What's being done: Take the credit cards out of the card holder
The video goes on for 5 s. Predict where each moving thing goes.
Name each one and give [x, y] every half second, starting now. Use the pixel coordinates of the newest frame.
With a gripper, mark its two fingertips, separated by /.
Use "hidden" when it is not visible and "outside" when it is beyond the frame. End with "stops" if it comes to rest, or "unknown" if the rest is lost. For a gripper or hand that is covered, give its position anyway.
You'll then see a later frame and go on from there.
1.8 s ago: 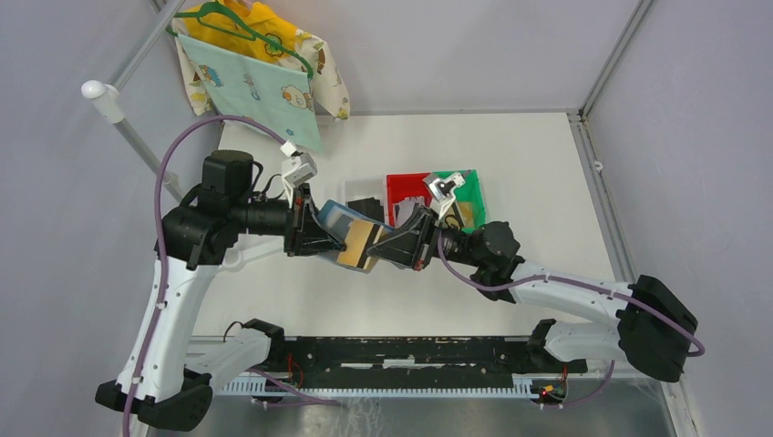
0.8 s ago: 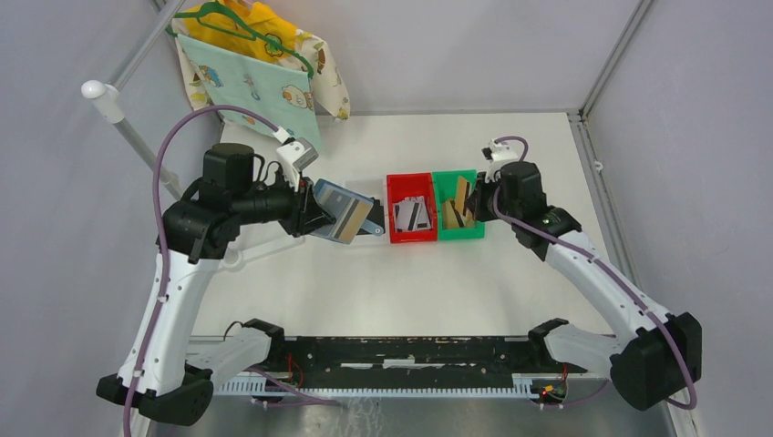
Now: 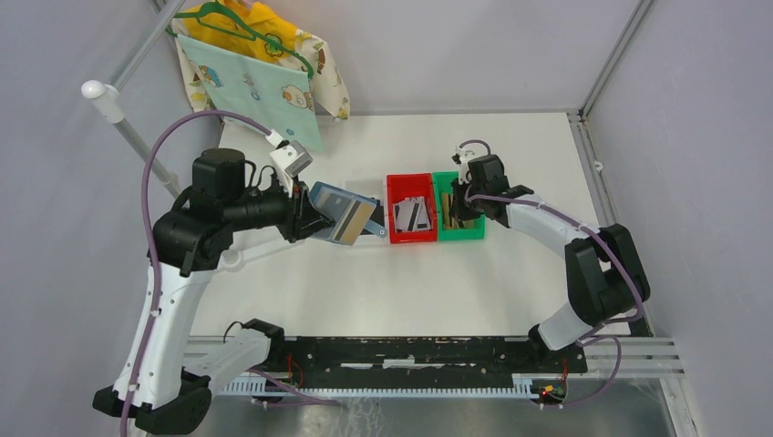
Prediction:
blue card holder: [344, 214] [344, 202] [344, 193] [345, 198] [344, 206] [333, 237] [322, 269] [331, 259] [341, 247] stops
second gold card with black stripe: [353, 221] [358, 208] [363, 197] [369, 201] [369, 206] [353, 228] [337, 250] [341, 239] [346, 228] [340, 232] [339, 239]
robot's left gripper: [332, 216]/[335, 221] [333, 214]/[337, 218] [339, 191]/[342, 195] [345, 190]/[347, 194] [329, 180]/[347, 210] [329, 216]/[335, 254] [342, 262]/[341, 266] [347, 247]/[347, 248] [349, 233]/[349, 233] [341, 231]/[344, 242] [338, 249]/[340, 261]
robot's right gripper: [452, 213]/[452, 213] [450, 192]/[470, 188] [410, 222]/[418, 206] [377, 220]/[375, 203] [365, 214]/[365, 214] [359, 258]/[359, 258] [342, 265]/[342, 265] [368, 270]/[373, 237] [359, 240]/[357, 230] [347, 230]/[347, 230] [353, 246]/[353, 246]

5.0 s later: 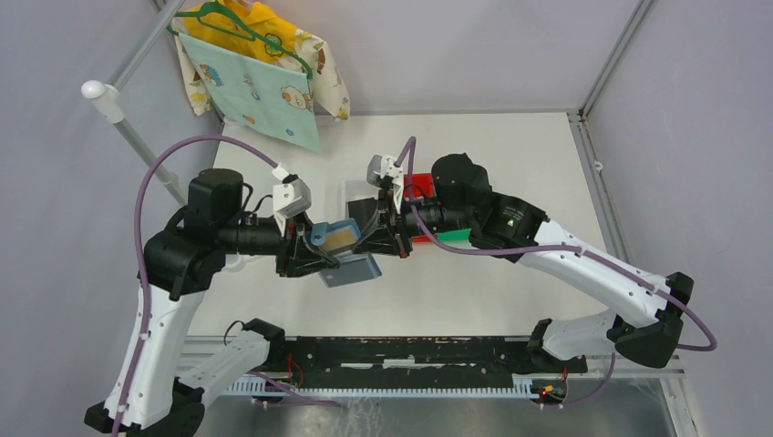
blue card holder: [344, 251] [347, 259] [348, 264] [350, 235] [356, 207] [357, 207] [355, 211] [356, 214] [356, 215] [356, 208] [349, 202]
second gold card with black stripe: [339, 240] [339, 249] [337, 256] [341, 231] [350, 206] [351, 206] [352, 210] [357, 215] [360, 218] [374, 220] [421, 199]
robot's left gripper: [338, 248]/[340, 262] [337, 250]/[338, 261] [344, 265]/[344, 266] [350, 230]/[350, 231] [358, 200]/[358, 200] [360, 200]/[360, 201] [359, 210]/[360, 212] [359, 214]/[359, 214] [359, 214]/[359, 214] [354, 205]/[354, 205] [345, 200]/[345, 200]
robot's right gripper: [353, 246]/[353, 246] [356, 256]/[356, 256] [354, 265]/[354, 263] [379, 226]/[389, 202] [363, 239]/[364, 226] [361, 231]/[357, 220] [356, 219]/[356, 218] [364, 225]/[364, 225] [367, 224]/[365, 222] [381, 225]/[381, 225] [430, 200]/[430, 200]

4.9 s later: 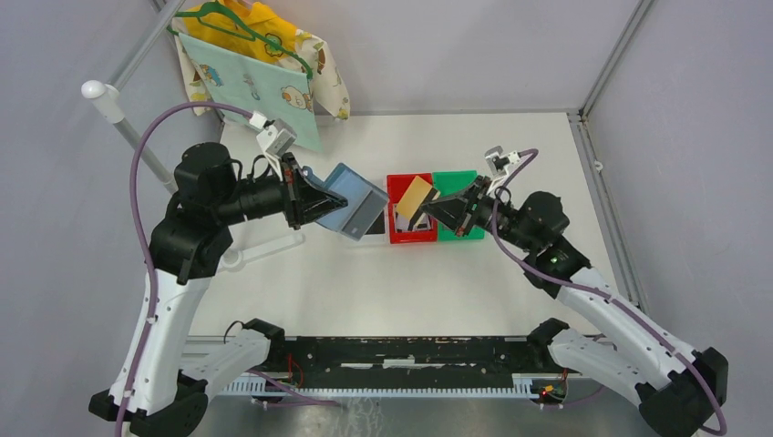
blue card holder: [349, 202] [346, 209] [345, 215] [347, 217] [350, 217] [352, 221] [355, 230] [357, 237] stops
second gold card with black stripe: [417, 199] [454, 201] [461, 205] [458, 210] [459, 211] [459, 212] hidden hidden hidden hidden hidden
robot's left gripper: [347, 199]/[347, 199] [342, 206]/[342, 206] [340, 213]/[341, 214] [341, 216]/[341, 216] [342, 216]/[342, 216] [346, 221]/[346, 222] [346, 232]/[346, 233] stops
robot's right gripper: [422, 204]/[422, 204] [463, 204]/[463, 204] [460, 199]/[460, 199] [452, 204]/[452, 204] [453, 199]/[468, 196] [401, 231]/[410, 205] [398, 263]/[394, 234] [391, 255]/[389, 238] [387, 258]/[385, 244] [386, 260]/[384, 245] [380, 257]/[377, 241]

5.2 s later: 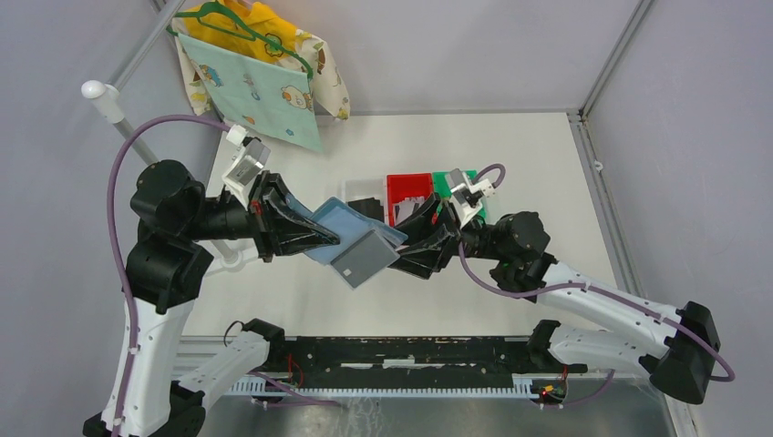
blue card holder: [354, 239] [353, 238] [351, 234] [348, 235] [351, 239] [353, 242] [355, 243] [355, 243] [352, 244] [345, 246] [339, 244]
robot's right gripper: [379, 259]/[375, 238] [363, 239]/[365, 224] [375, 264]/[375, 235] [383, 264]/[382, 229] [382, 259]/[383, 230] [386, 268]/[382, 242] [384, 264]/[382, 253] [388, 270]/[385, 256] [384, 264]/[382, 258] [374, 262]/[371, 246] [349, 251]/[349, 248]

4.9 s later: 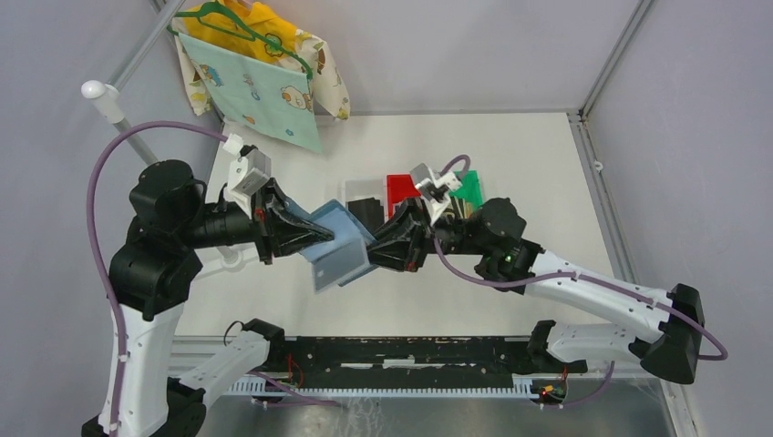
blue card holder: [339, 245] [334, 236] [340, 234] [349, 240] [358, 255] [358, 263] [358, 263] [353, 247] [351, 230] [351, 235] [351, 238]
gold card with lettering: hidden hidden hidden [332, 233] [339, 245] [338, 256] [337, 257] [336, 242] [337, 229] [340, 235] [342, 238]
robot's left gripper: [336, 229]/[336, 231] [329, 220]/[338, 257] [322, 225]/[325, 233] [331, 233]/[331, 236] [337, 249]/[338, 251] [337, 244]/[340, 267] [340, 261]/[340, 266] [340, 240]/[341, 241] [344, 227]/[345, 227] [350, 238]/[350, 239] [350, 240]/[350, 241]
robot's right gripper: [351, 254]/[351, 250] [346, 230]/[347, 228] [348, 234]/[350, 232] [361, 258]/[373, 226] [353, 245]/[357, 215] [345, 249]/[345, 249] [342, 254]/[342, 254] [372, 227]/[376, 205] [366, 252]/[364, 241] [361, 248]/[359, 241] [360, 255]/[358, 245]

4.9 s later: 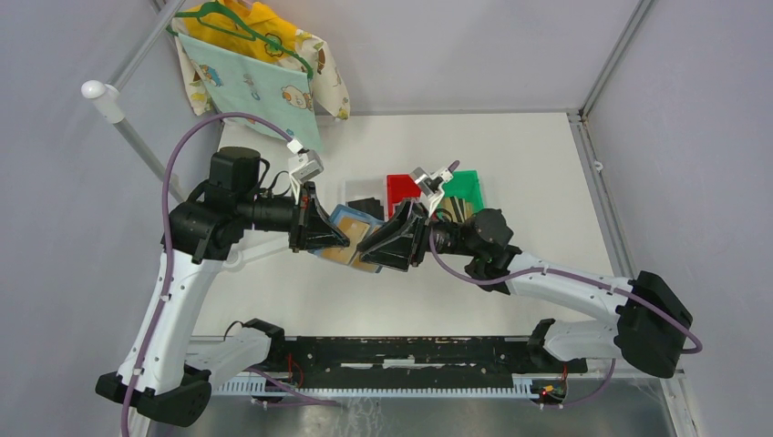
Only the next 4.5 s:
blue card holder: [351, 238] [350, 235] [347, 231] [348, 232] [350, 235] [351, 238] [351, 237] [349, 234] [354, 233] [340, 208]
gold card with lettering: [342, 238] [340, 236] [337, 233] [337, 235] [339, 239] [342, 241] [343, 241] [343, 239] [358, 245] [401, 220]
robot's left gripper: [350, 240]/[350, 241] [348, 237]/[348, 238] [344, 233]/[344, 233] [346, 233]/[347, 237] [346, 237]/[347, 241] [348, 239]/[349, 243] [349, 239]/[349, 240] [347, 237]/[348, 239] [348, 236]/[348, 237] [334, 208]/[335, 209]
robot's right gripper: [360, 255]/[357, 245] [358, 253]/[357, 243] [348, 246]/[350, 236] [349, 245]/[348, 242] [348, 246]/[348, 246] [355, 248]/[355, 248] [356, 253]/[356, 244] [351, 247]/[351, 247] [365, 251]/[365, 251] [408, 230]/[408, 230]

